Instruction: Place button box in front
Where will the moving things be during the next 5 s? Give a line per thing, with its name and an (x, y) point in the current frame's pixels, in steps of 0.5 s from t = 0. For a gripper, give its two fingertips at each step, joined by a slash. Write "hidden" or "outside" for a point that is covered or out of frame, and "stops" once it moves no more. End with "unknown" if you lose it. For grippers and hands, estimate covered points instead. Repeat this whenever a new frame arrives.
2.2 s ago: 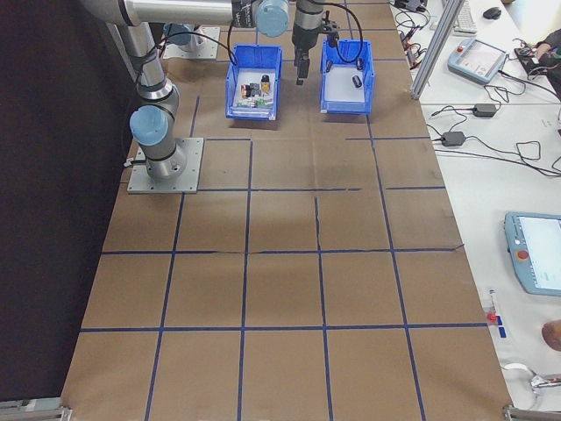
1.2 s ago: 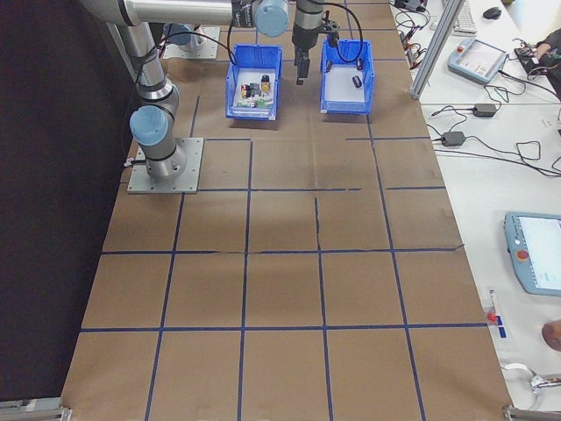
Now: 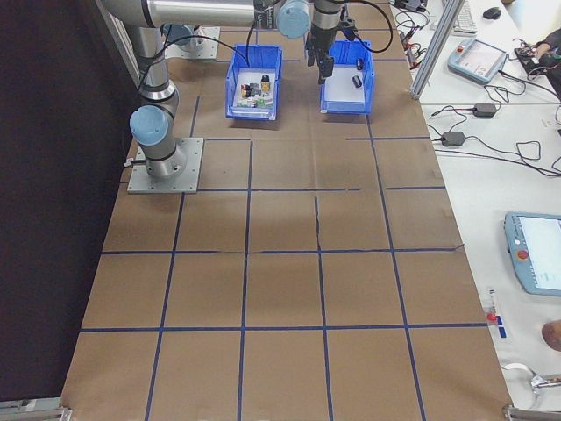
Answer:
blue bin with colourful buttons: (254, 82) (254, 82) (254, 82) (254, 82) (254, 82) (254, 82) (254, 82) (254, 82) (254, 82) (257, 79) (262, 72)
blue bin with black cylinders: (347, 77) (347, 77) (347, 77) (347, 77) (347, 77) (347, 77) (347, 77) (346, 76) (354, 77) (359, 88) (355, 107)
right gripper: (322, 83)/(310, 66) (342, 66)/(323, 55) (362, 49)/(337, 45) (355, 49)/(330, 46) (342, 52)/(318, 50) (336, 60)/(314, 58) (332, 62)/(314, 60) (330, 58)/(319, 57) (336, 57)/(328, 56) (339, 67)/(332, 66) (334, 85)/(326, 84)
left gripper: outside outside outside outside outside (220, 47)/(246, 49) (220, 51)/(246, 53) (221, 58)/(246, 60) (223, 65)/(245, 67) (228, 63)/(246, 65) (234, 53)/(248, 54)

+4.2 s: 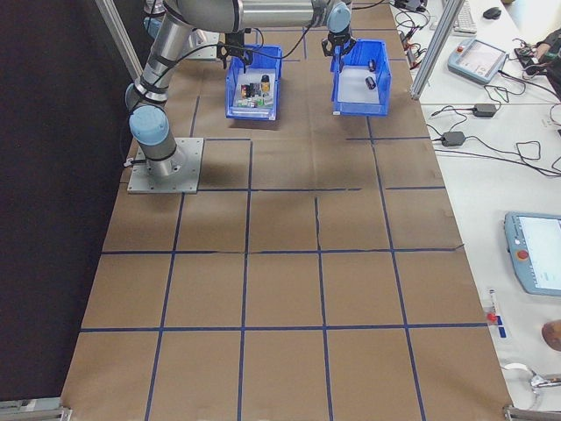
blue bin with colourful buttons: (254, 82) (259, 75) (264, 68) (269, 61) (300, 61) (331, 61) (355, 64) (357, 72) (360, 81) (359, 84) (356, 85)
blue bin with black cylinders: (361, 78) (357, 98) (354, 117) (350, 137) (331, 138) (311, 139) (294, 138) (283, 131) (273, 124) (268, 115) (265, 107)
right gripper: (342, 58)/(335, 57) (336, 76)/(329, 75) (331, 94)/(323, 94) (325, 112)/(317, 112) (305, 114)/(297, 114) (285, 117)/(277, 117) (268, 117)/(260, 117) (259, 109)/(251, 109) (249, 102)/(242, 102) (245, 94)/(238, 94) (242, 87)/(235, 87)
left gripper: (224, 68)/(245, 70) (231, 58)/(247, 59) (237, 47)/(248, 48) (244, 37)/(250, 37) (274, 41)/(280, 41) (305, 45)/(311, 45) (329, 50)/(335, 50) (331, 59)/(337, 59) (333, 67)/(340, 67) (331, 58)/(343, 59) (328, 43)/(347, 45)

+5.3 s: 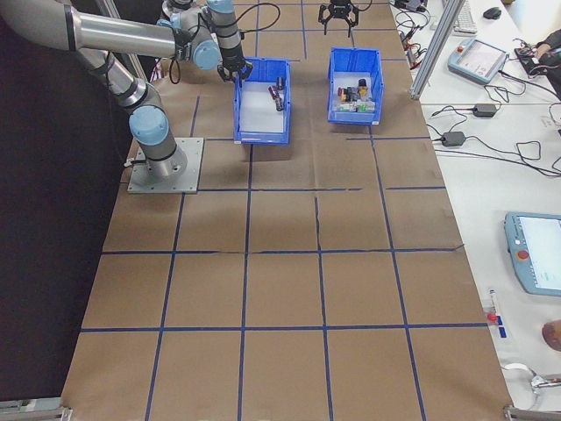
right gripper: (239, 82)/(232, 82) (241, 79)/(234, 79) (242, 79)/(235, 79) (243, 78)/(236, 78) (250, 76)/(236, 80) (264, 73)/(245, 75) (281, 68)/(260, 66) (298, 64)/(276, 56) (301, 69)/(286, 61) (302, 76)/(296, 67) (302, 82)/(304, 73)

